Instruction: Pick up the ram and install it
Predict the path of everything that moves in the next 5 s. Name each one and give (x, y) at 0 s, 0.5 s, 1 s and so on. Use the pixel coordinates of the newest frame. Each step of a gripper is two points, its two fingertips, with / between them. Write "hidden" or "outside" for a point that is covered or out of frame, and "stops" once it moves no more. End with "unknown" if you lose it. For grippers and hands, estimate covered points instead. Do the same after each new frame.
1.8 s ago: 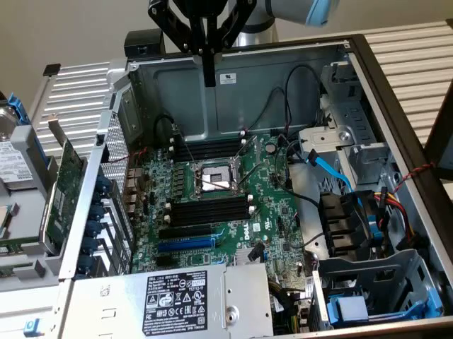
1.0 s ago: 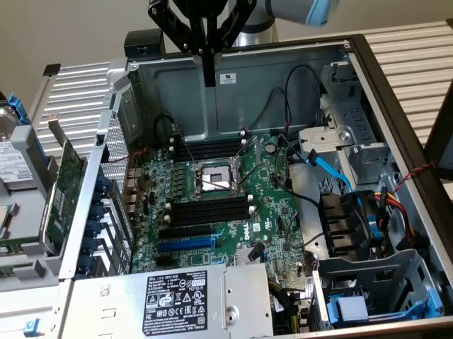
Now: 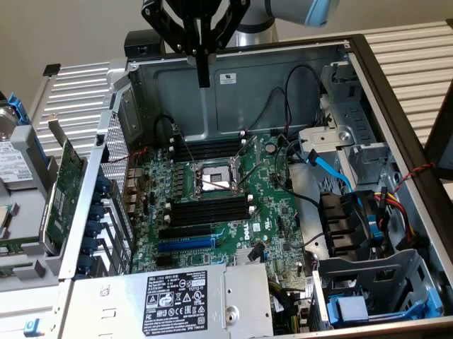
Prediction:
black robot gripper: (202, 87)/(207, 86) (192, 88)/(198, 87) (175, 90)/(181, 89) (157, 92)/(163, 91) (141, 94)/(146, 93) (126, 96)/(131, 95) (109, 98)/(115, 97) (89, 100)/(95, 100) (72, 102)/(78, 102) (55, 105)/(60, 104) (40, 106)/(45, 105)

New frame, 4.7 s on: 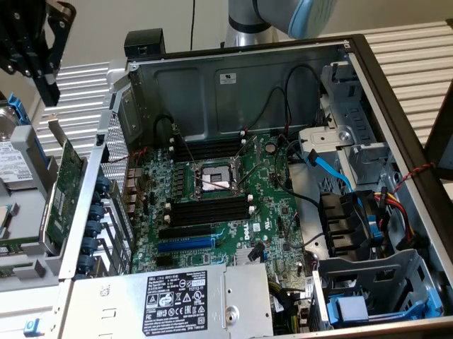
black robot gripper: (48, 105)/(54, 105) (34, 107)/(40, 106) (18, 109)/(23, 108) (1, 111)/(6, 110) outside outside outside outside outside outside outside

